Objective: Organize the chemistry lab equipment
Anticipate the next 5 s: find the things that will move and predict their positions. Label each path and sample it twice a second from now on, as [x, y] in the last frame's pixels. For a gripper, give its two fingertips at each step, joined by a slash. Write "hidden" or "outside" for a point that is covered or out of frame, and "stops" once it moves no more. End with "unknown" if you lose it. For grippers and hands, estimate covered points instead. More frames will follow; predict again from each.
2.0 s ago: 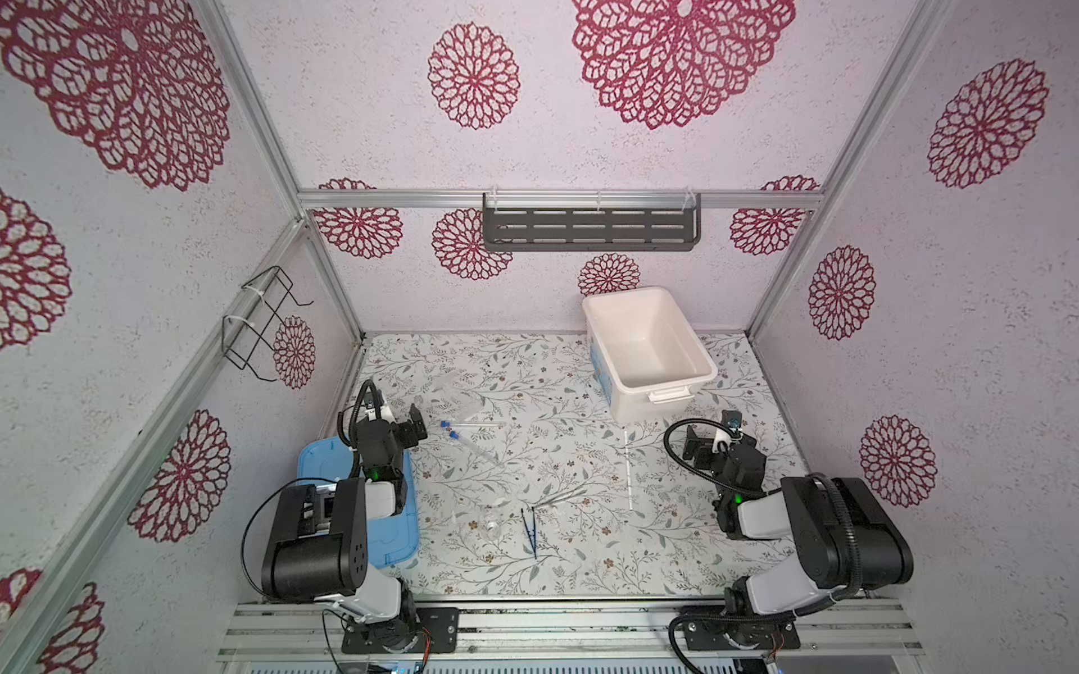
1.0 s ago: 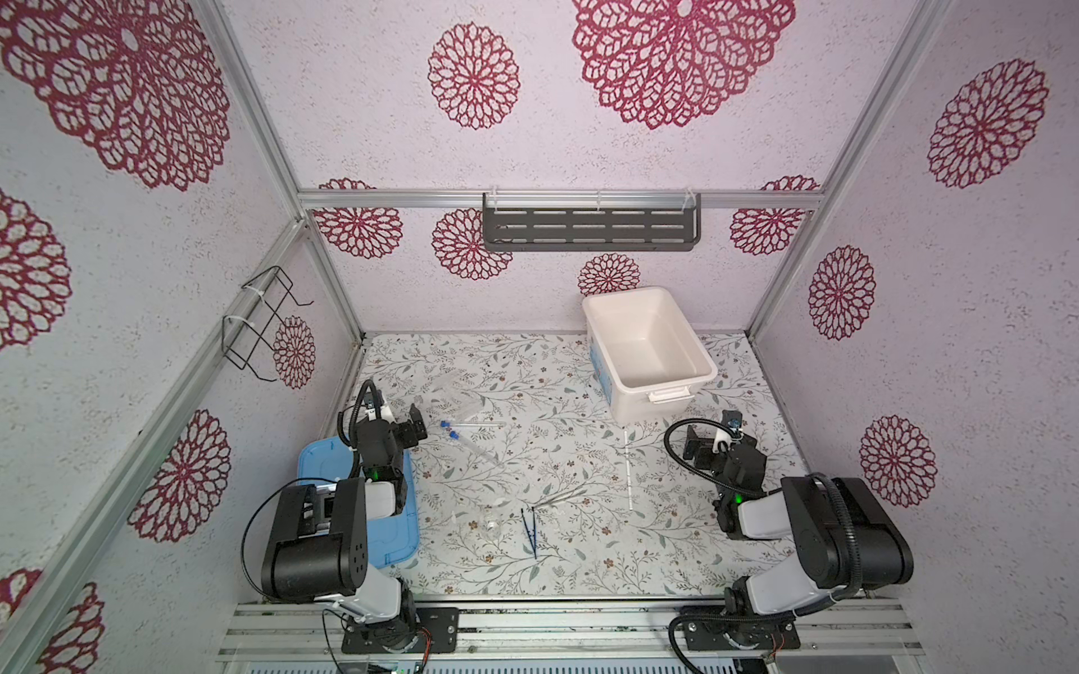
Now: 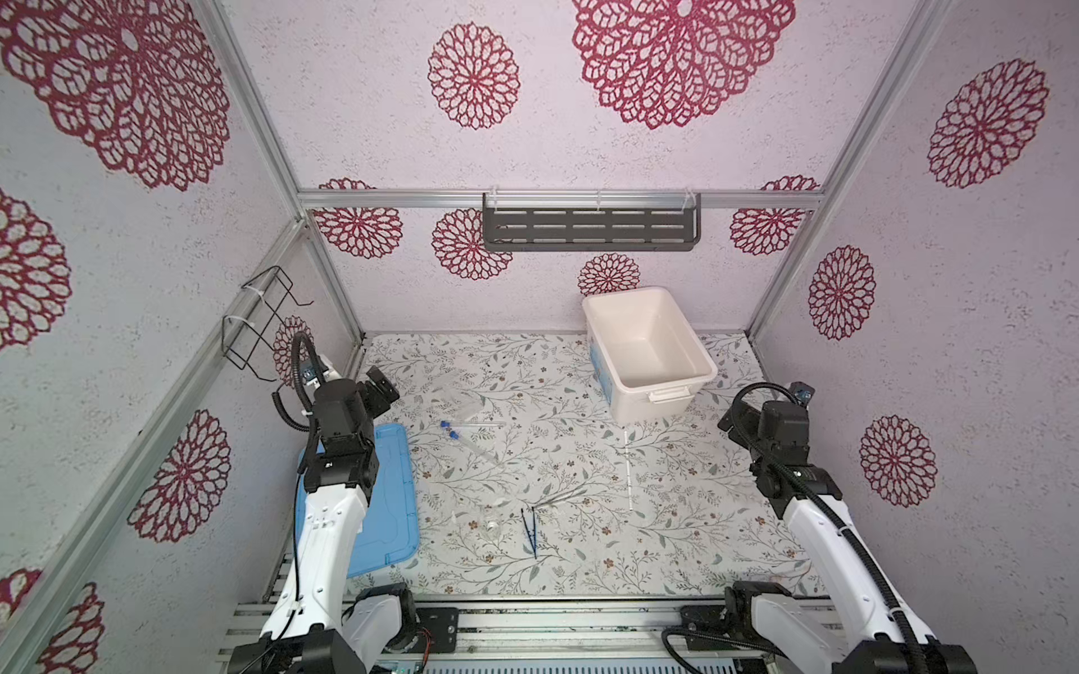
white plastic bin: [649, 352] [649, 352] [649, 352] [648, 355] [636, 359] [604, 364] [572, 372] [567, 379] stops
robot's left gripper: [333, 395]/[374, 369] [366, 412]/[406, 391] [372, 427]/[416, 411] [367, 433]/[412, 418] [369, 433]/[414, 418] [372, 432]/[416, 417] [375, 432]/[419, 417] [380, 432]/[423, 417] [385, 435]/[427, 418] [397, 438]/[435, 418] [381, 434]/[418, 409]
robot's right gripper: [734, 406]/[777, 431] [682, 391]/[712, 397] [621, 376]/[642, 374] [600, 382]/[612, 379] [593, 390]/[601, 387] [574, 401]/[580, 397] [548, 417]/[556, 413] [538, 427]/[546, 423] [542, 432]/[556, 425] [541, 407]/[558, 399] [487, 435]/[502, 422]

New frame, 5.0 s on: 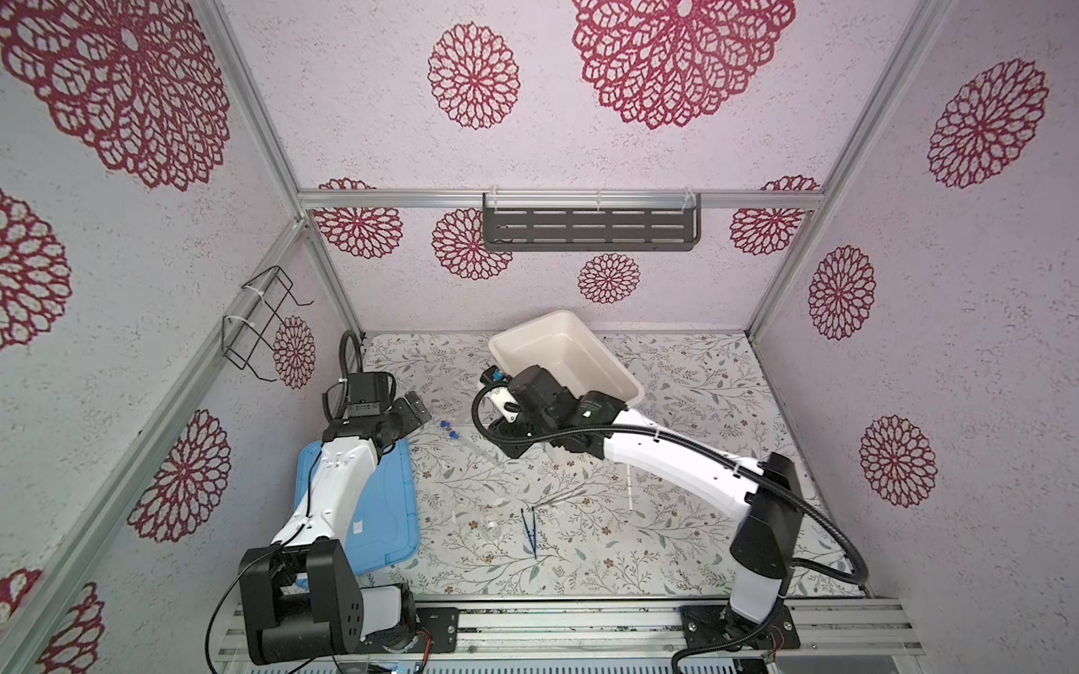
robot's left gripper: [381, 434]/[418, 409] [371, 440]/[406, 412] [374, 448]/[408, 418] [375, 451]/[409, 421] [375, 452]/[409, 422] [376, 453]/[410, 422] [375, 453]/[409, 423] [382, 453]/[414, 422] [396, 458]/[422, 424] stops
robot's right gripper: [487, 435]/[502, 422] [465, 454]/[483, 438] [461, 444]/[477, 431] [457, 439]/[469, 428] [452, 438]/[462, 428] [449, 436]/[457, 428] [450, 435]/[455, 430] [452, 437]/[456, 433] [456, 430]/[461, 426] [465, 424]/[470, 421] [475, 456]/[482, 449]

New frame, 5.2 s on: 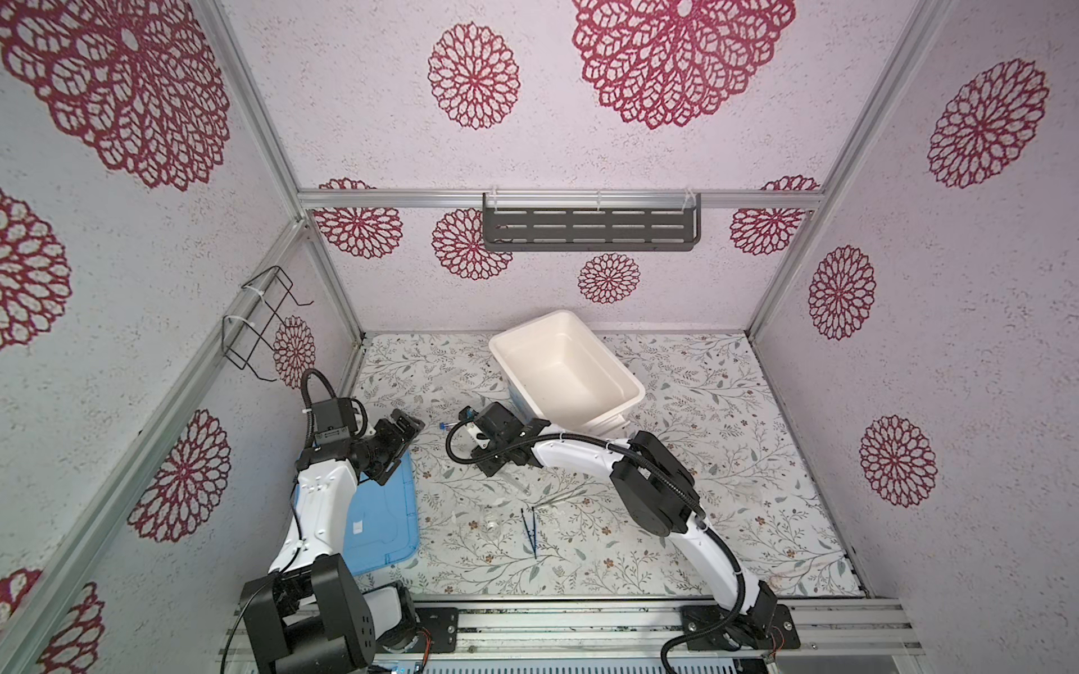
robot's left gripper: [400, 459]/[422, 424] [396, 462]/[419, 427] [395, 463]/[418, 427] [403, 454]/[423, 419] [436, 440]/[450, 412] [471, 440]/[482, 418] [475, 443]/[484, 427] [479, 438]/[483, 432] [480, 436]/[483, 432] [457, 393]/[461, 390] [428, 341]/[433, 339]
robot's right gripper: [476, 458]/[485, 450] [476, 463]/[485, 456] [481, 462]/[487, 457] [483, 459]/[488, 455] [488, 438]/[493, 434] [483, 440]/[489, 435] [480, 441]/[485, 436] [477, 442]/[483, 437] [477, 446]/[488, 435] [480, 411]/[499, 398] [560, 408]/[584, 399]

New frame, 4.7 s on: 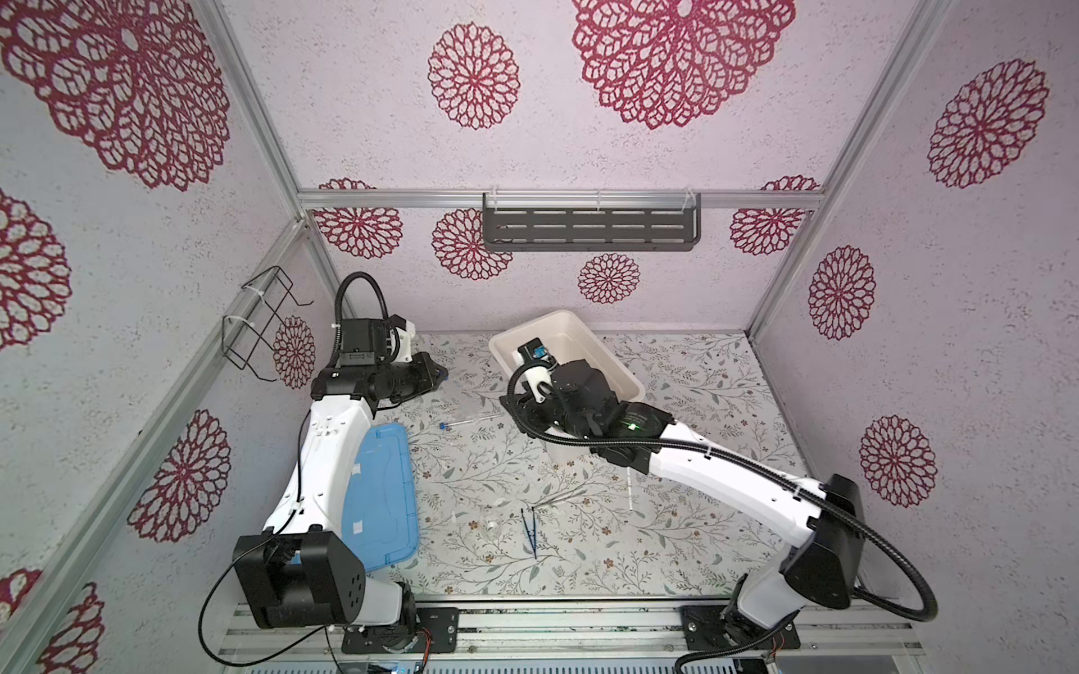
robot's left gripper: [441, 374]/[446, 372] [426, 332]/[432, 330] [427, 334]/[432, 332] stops
robot's right gripper: [504, 398]/[526, 385] [591, 417]/[627, 410] [642, 453]/[688, 453] [644, 452]/[690, 453] [648, 448]/[693, 452] [640, 447]/[685, 449] stops

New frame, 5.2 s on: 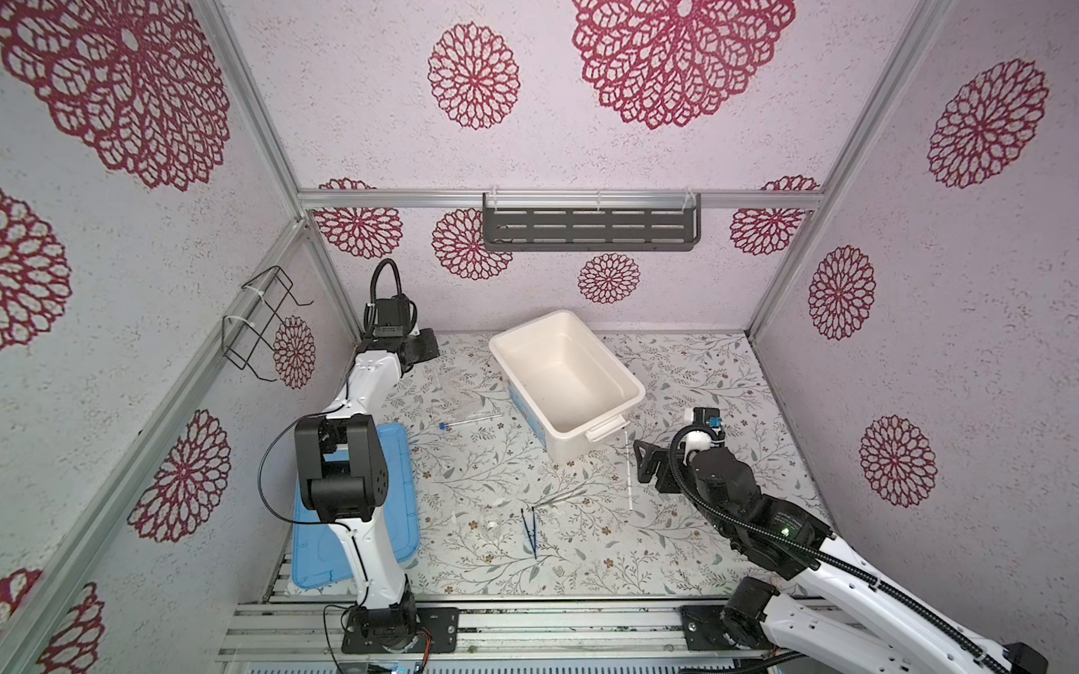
white plastic bin: [566, 382] [566, 382] [566, 382] [566, 382] [566, 382] [566, 382] [566, 382] [574, 378] [585, 371] stops
robot's left gripper: [424, 345]/[429, 344] [424, 346]/[430, 345] [422, 349]/[433, 347] [414, 346]/[434, 340] [394, 360]/[419, 347] [417, 438]/[437, 420] [421, 438]/[438, 418] [424, 430]/[439, 413] [426, 433]/[440, 416] [428, 427]/[439, 409] [434, 436]/[439, 418]
robot's right gripper: [636, 443]/[679, 445] [636, 443]/[679, 445] [636, 442]/[679, 446] [632, 445]/[677, 448] [601, 424]/[646, 414] [558, 430]/[587, 414] [543, 426]/[571, 409] [564, 430]/[591, 413] [585, 408]/[625, 386] [585, 388]/[627, 366] [588, 396]/[630, 375]

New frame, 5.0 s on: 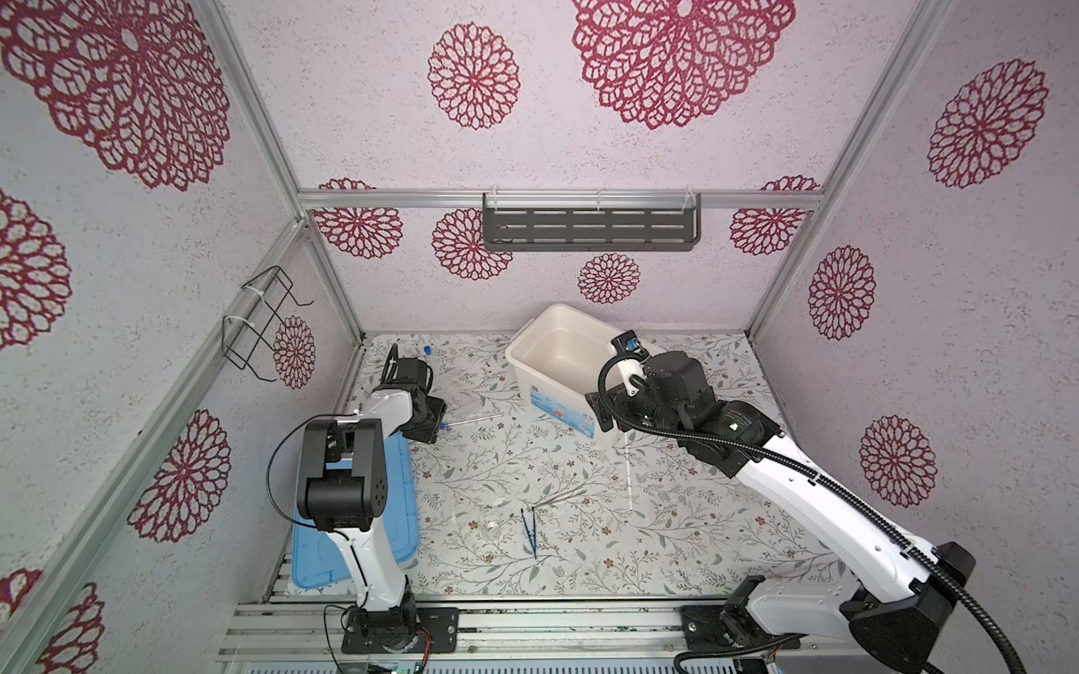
blue-capped test tube: [469, 421] [469, 421] [469, 426] [470, 436] [466, 443] [467, 445] [465, 447] [455, 441] [450, 423] [473, 418] [496, 418]
robot's left gripper: [434, 436]/[439, 418] [438, 436]/[442, 418] [441, 436]/[444, 423] [440, 439]/[441, 433] [435, 453]/[439, 440] [442, 455]/[445, 444] [439, 453]/[441, 447] [427, 440]/[430, 434] [421, 404]/[425, 399] [451, 395]/[456, 391] [475, 394]/[480, 390]
robot's right gripper: [588, 396]/[630, 375] [588, 397]/[630, 376] [592, 397]/[635, 377] [593, 397]/[636, 377] [593, 396]/[637, 377] [594, 400]/[638, 381] [597, 402]/[641, 384] [604, 393]/[651, 379] [592, 394]/[637, 382] [520, 430]/[549, 410] [496, 426]/[517, 412]

